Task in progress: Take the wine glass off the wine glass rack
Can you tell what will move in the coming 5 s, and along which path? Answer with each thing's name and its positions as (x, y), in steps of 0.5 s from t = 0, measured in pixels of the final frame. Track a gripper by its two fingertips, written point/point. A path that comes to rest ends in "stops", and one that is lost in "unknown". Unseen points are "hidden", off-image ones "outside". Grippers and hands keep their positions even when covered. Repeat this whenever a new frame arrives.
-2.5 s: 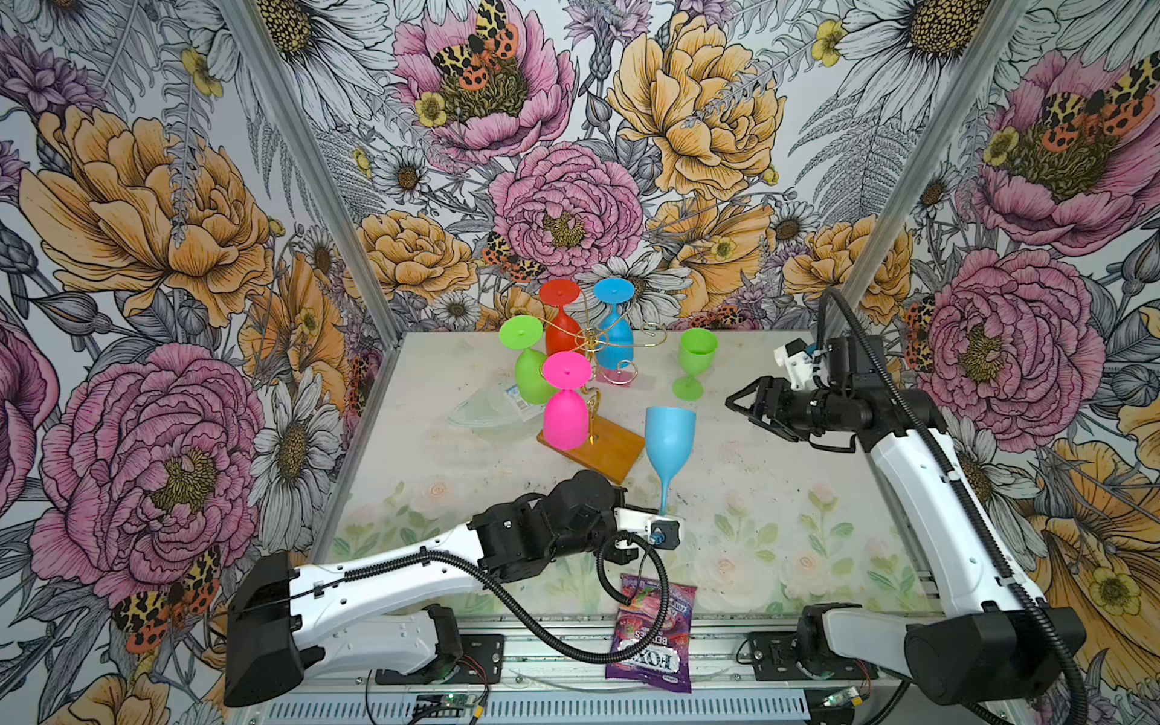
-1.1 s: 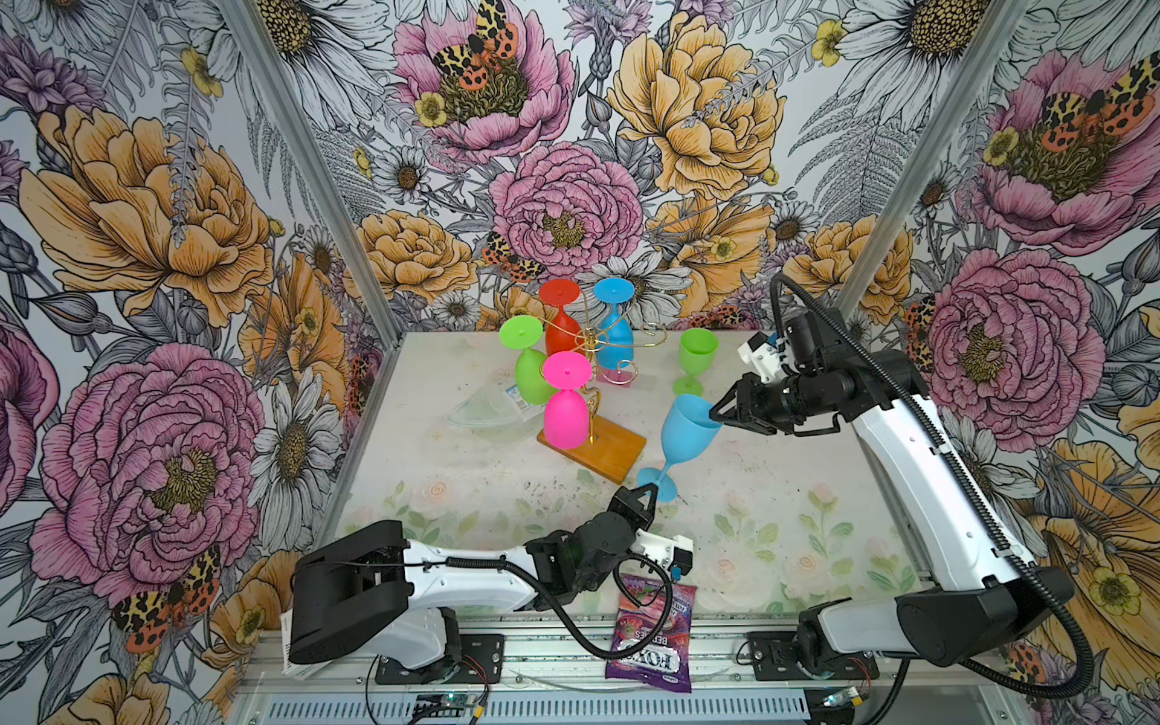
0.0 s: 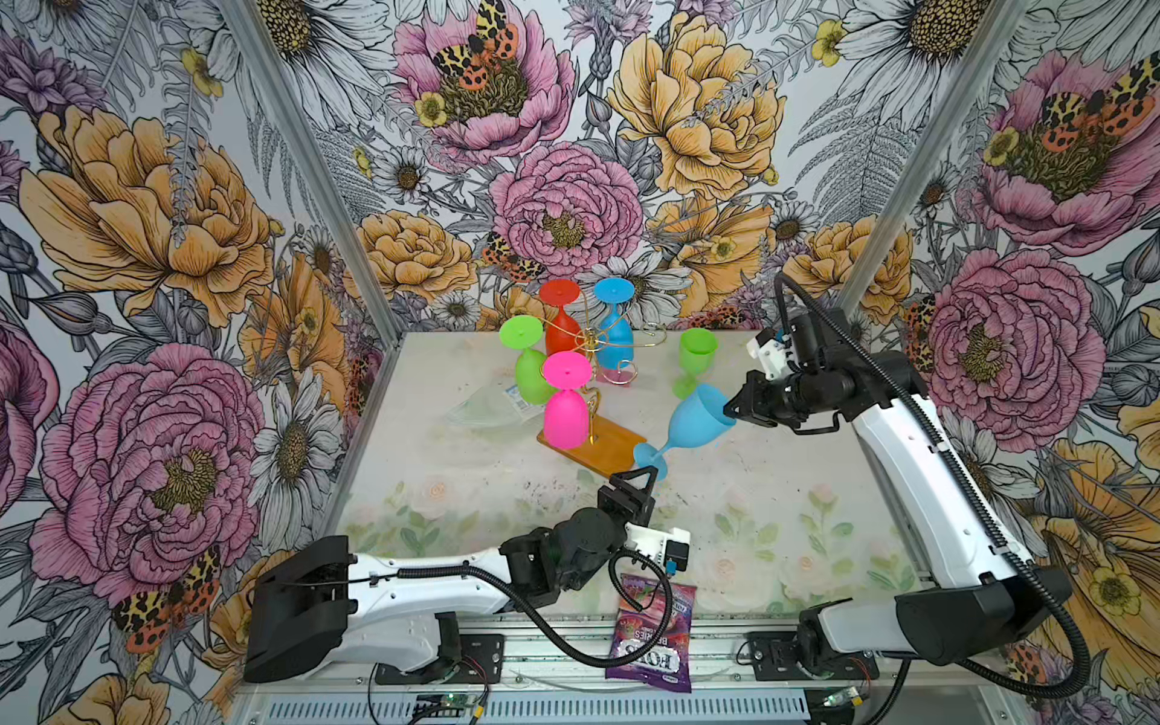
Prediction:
light blue wine glass: (691, 426) (743, 399) (757, 370) (752, 356) (745, 355) (738, 358) stops
robot's left gripper: (655, 470)/(652, 498) (640, 448)/(658, 497) (570, 439)/(608, 478) (553, 442)/(591, 474) (554, 444)/(592, 476) (555, 444)/(593, 477) (555, 446)/(592, 480) (556, 448)/(593, 481) (557, 442)/(595, 477) (562, 434)/(599, 471) (544, 400)/(588, 429)
robot's right gripper: (727, 410)/(728, 410) (781, 388)/(782, 388) (793, 362)/(794, 362) (782, 339)/(783, 339) (772, 340)/(772, 340) (765, 344)/(766, 344) (761, 346)/(763, 347) (757, 345)/(767, 347) (754, 339)/(778, 343) (767, 322)/(806, 328) (749, 343)/(784, 350)

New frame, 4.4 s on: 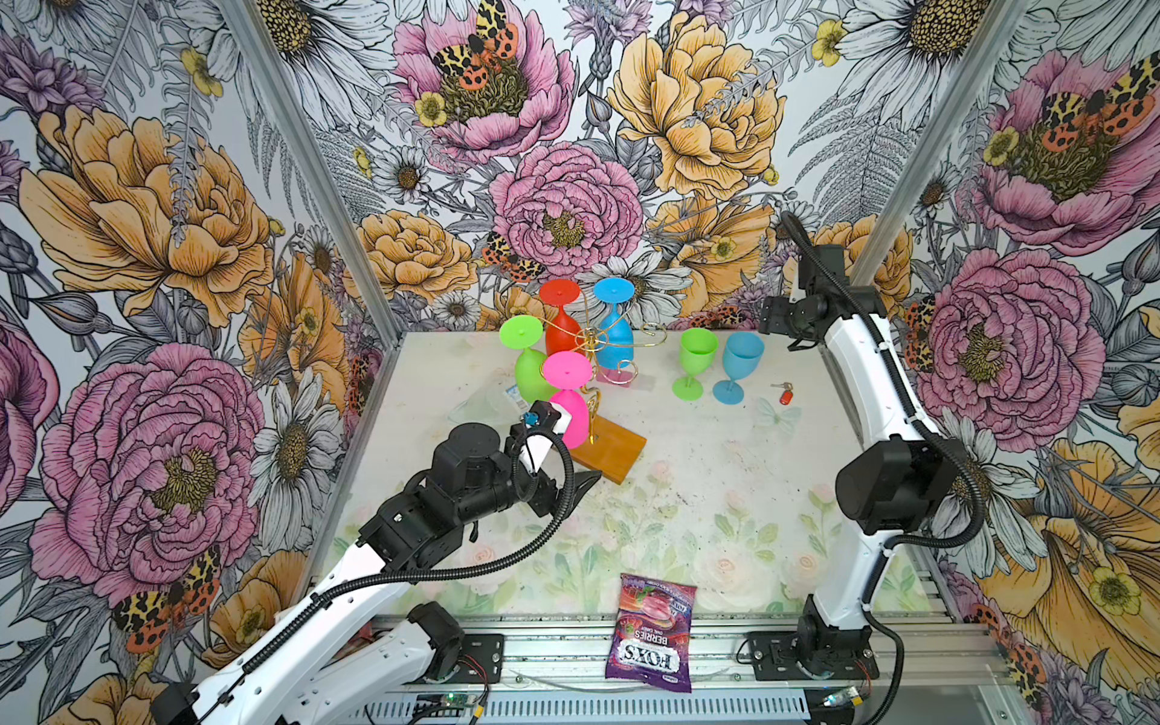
robot's left gripper: (562, 437)/(599, 473) (548, 409)/(590, 442) (520, 377)/(563, 377) (521, 373)/(558, 367) (526, 374)/(557, 368) (536, 377)/(562, 371) (532, 375)/(553, 369) (539, 379)/(558, 372) stops
robot's right gripper: (766, 320)/(805, 326) (754, 340)/(790, 347) (735, 363)/(765, 368) (718, 380)/(737, 383) (706, 383)/(721, 384) (703, 386)/(716, 387) stops

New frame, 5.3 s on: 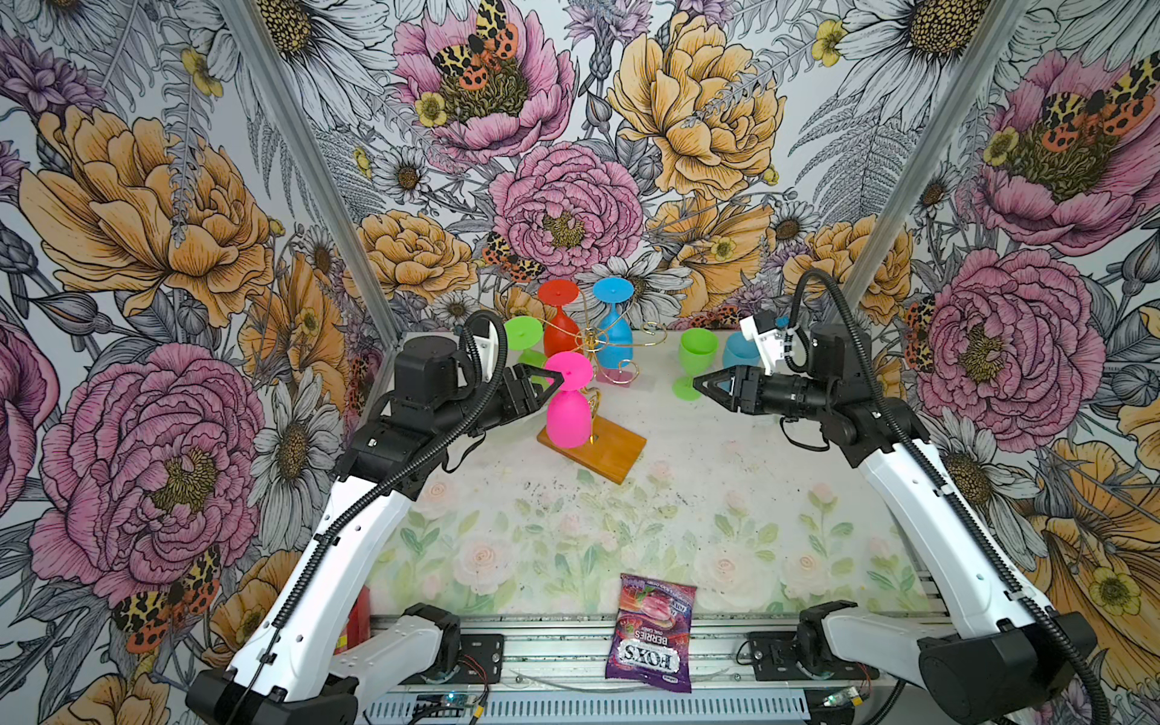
pink wine glass: (569, 404) (567, 408) (566, 409) (562, 407) (559, 388) (556, 386) stops
robot's left gripper: (542, 388)/(562, 378) (568, 395)/(586, 383) (576, 389)/(584, 378) (573, 383)/(576, 378) (566, 386)/(567, 385) (562, 386)/(563, 385) (561, 385)/(561, 384) (555, 381)/(556, 380) (549, 381)/(549, 379) (542, 380)/(543, 379) (552, 373)/(552, 371)

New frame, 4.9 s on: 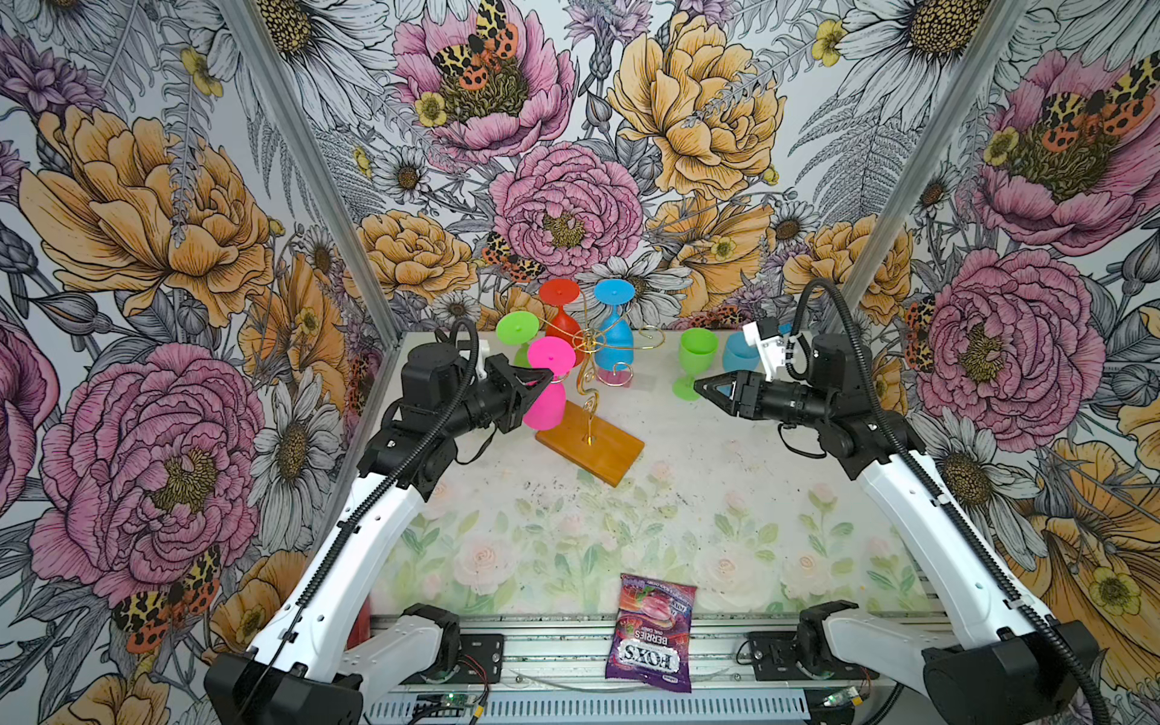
pink wine glass: (546, 386) (560, 386) (567, 393) (578, 404) (604, 431) (628, 452) (640, 446) (651, 431) (660, 436) (667, 441) (672, 445)
robot's left gripper: (550, 374)/(550, 373) (564, 378)/(565, 376) (568, 384)/(569, 382) (574, 396)/(575, 394) (590, 425)/(591, 424) (628, 470)/(628, 470) (642, 489)/(644, 490) (650, 496)/(651, 499) (645, 505)/(645, 508) (645, 510)/(645, 512) (639, 503)/(639, 505)
robot's right gripper: (696, 385)/(707, 386) (697, 385)/(709, 388) (697, 385)/(709, 387) (698, 384)/(709, 387) (697, 383)/(708, 386) (700, 382)/(711, 386) (709, 388)/(719, 395) (719, 393)/(738, 404) (730, 386)/(754, 397) (720, 401)/(745, 410) (710, 411)/(731, 417)

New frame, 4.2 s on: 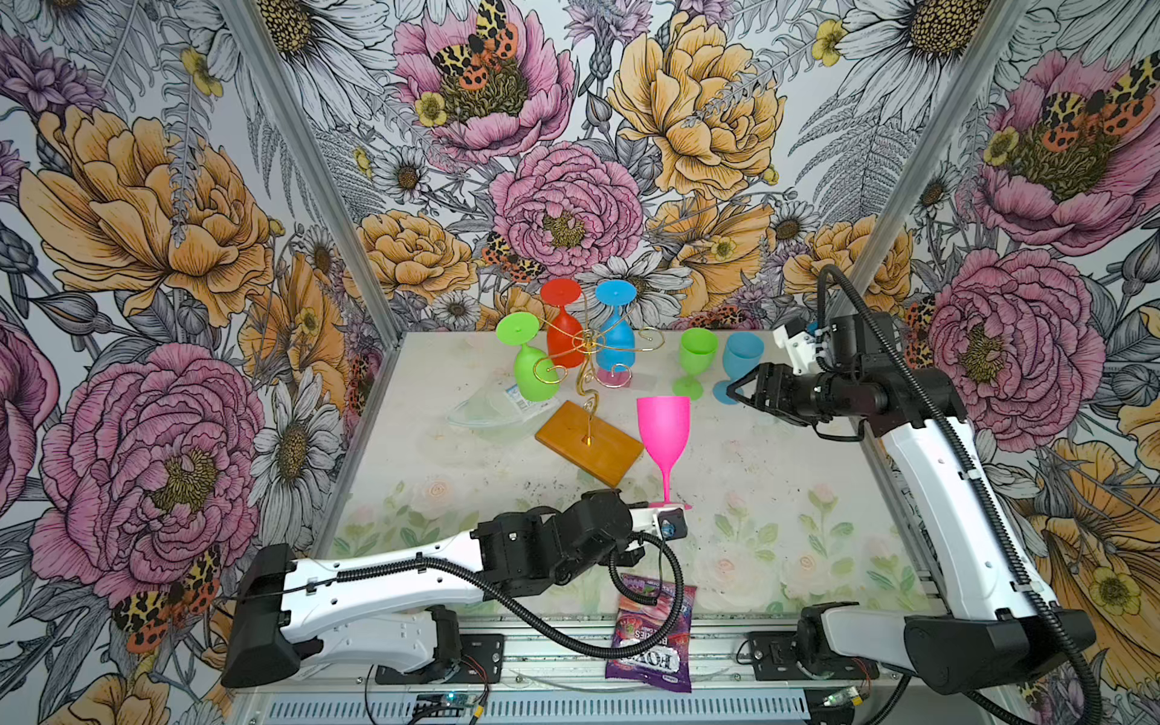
pink wine glass: (663, 439) (669, 443) (674, 446) (678, 450) (680, 452) (684, 450) (702, 433) (751, 405) (757, 394) (712, 392) (687, 393)
robot's left gripper: (645, 504)/(646, 507) (644, 505)/(644, 507) (636, 502)/(635, 504) (633, 496)/(633, 497) (632, 496)/(632, 497) (633, 492)/(631, 498) (633, 481)/(633, 515) (601, 447)/(629, 489) (562, 427)/(608, 466) (526, 402)/(581, 424) (531, 387)/(587, 406)
robot's right gripper: (729, 391)/(754, 402) (715, 400)/(739, 408) (705, 418)/(725, 423) (704, 425)/(718, 428) (707, 434)/(711, 435) (713, 435)/(713, 435) (732, 419)/(733, 419) (790, 392)/(791, 392) (797, 383)/(797, 383) (734, 377)/(735, 377) (710, 376)/(711, 376)

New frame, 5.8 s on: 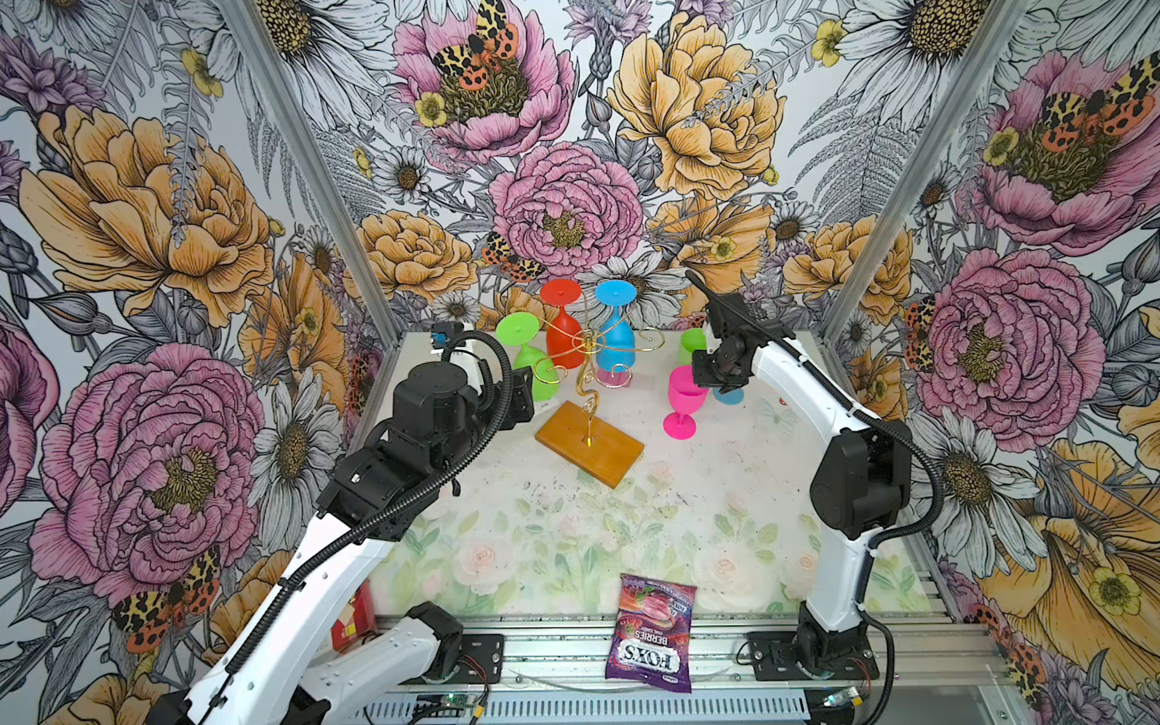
robot's left gripper: (475, 377)/(529, 371) (445, 378)/(491, 358) (466, 364)/(494, 338) (493, 345)/(505, 327) (498, 340)/(506, 326) (502, 341)/(505, 334) (501, 331)/(502, 329) (504, 332)/(504, 330) (505, 330)/(505, 328) (508, 325)/(509, 323) (520, 324)/(521, 322)
robot's right gripper: (698, 378)/(711, 379) (692, 368)/(720, 369) (703, 360)/(736, 362) (706, 376)/(738, 377) (703, 383)/(735, 384) (705, 387)/(737, 388) stops

